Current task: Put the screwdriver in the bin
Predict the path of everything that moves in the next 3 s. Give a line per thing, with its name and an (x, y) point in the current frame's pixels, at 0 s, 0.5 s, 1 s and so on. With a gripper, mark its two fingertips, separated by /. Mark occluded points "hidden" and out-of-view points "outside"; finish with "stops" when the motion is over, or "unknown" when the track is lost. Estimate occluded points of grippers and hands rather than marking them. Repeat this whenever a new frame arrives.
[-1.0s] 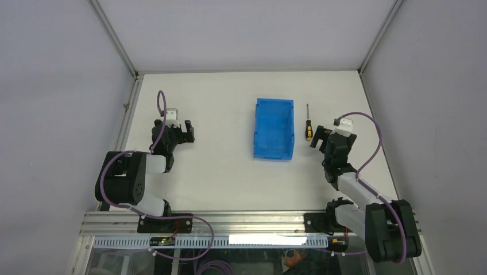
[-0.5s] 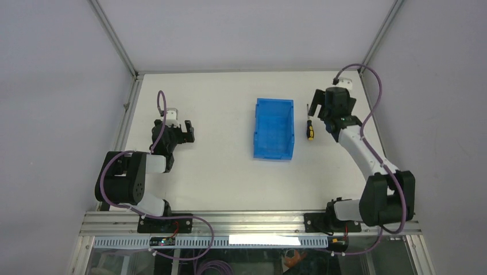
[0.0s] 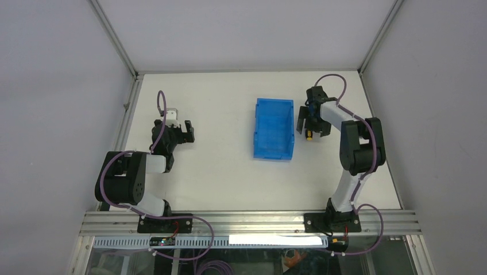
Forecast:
black and yellow screwdriver: (309, 124) (306, 121) (281, 114) (278, 124) (276, 133) stops
right gripper: (299, 132)/(321, 136) (303, 132)/(310, 133) (280, 130)/(288, 131) (273, 135)/(285, 134) (265, 139)/(283, 138) (305, 126)/(319, 128) (320, 127)/(332, 131)

